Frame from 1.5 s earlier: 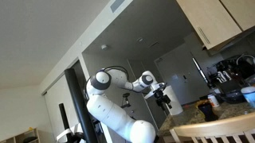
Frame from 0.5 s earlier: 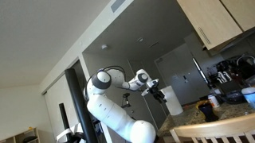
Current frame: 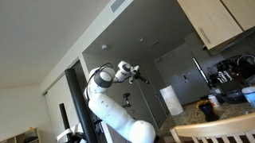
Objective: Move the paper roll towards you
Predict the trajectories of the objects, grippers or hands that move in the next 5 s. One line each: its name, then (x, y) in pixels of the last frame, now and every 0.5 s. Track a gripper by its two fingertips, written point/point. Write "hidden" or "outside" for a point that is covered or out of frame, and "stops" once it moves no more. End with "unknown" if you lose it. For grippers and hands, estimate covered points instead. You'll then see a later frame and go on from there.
gripper: (149, 83)/(147, 82) (145, 70)/(143, 68) (143, 69)/(142, 68) (149, 78)/(148, 78) (161, 87)/(160, 85) (162, 87)/(161, 85) (163, 87)/(163, 85) (164, 90)/(164, 88) (164, 90)/(164, 88) (164, 90)/(164, 87) (165, 89)/(166, 87)

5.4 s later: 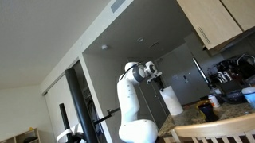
white paper towel roll: (171, 101) (172, 100) (172, 100) (172, 101) (172, 101) (172, 101) (172, 100) (172, 100) (173, 100) (174, 96) (176, 95)
gripper: (163, 91)/(163, 88) (165, 90)/(165, 87) (165, 90)/(166, 87) (166, 89)/(166, 86) (164, 90)/(165, 87) (164, 90)/(165, 87) (166, 94)/(167, 91) (167, 94)/(168, 91) (167, 93)/(168, 92) (169, 91)/(170, 90) (166, 82)/(167, 81)

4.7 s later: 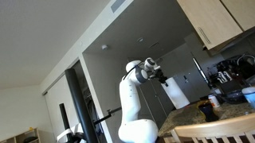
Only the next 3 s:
white paper towel roll: (175, 93) (177, 96) (179, 99) (181, 101) stops
gripper: (168, 86)/(169, 85) (167, 81)/(168, 80) (171, 86)/(173, 85) (171, 92)/(173, 91) (171, 93)/(172, 92) (169, 92)/(172, 90) (165, 88)/(169, 85)

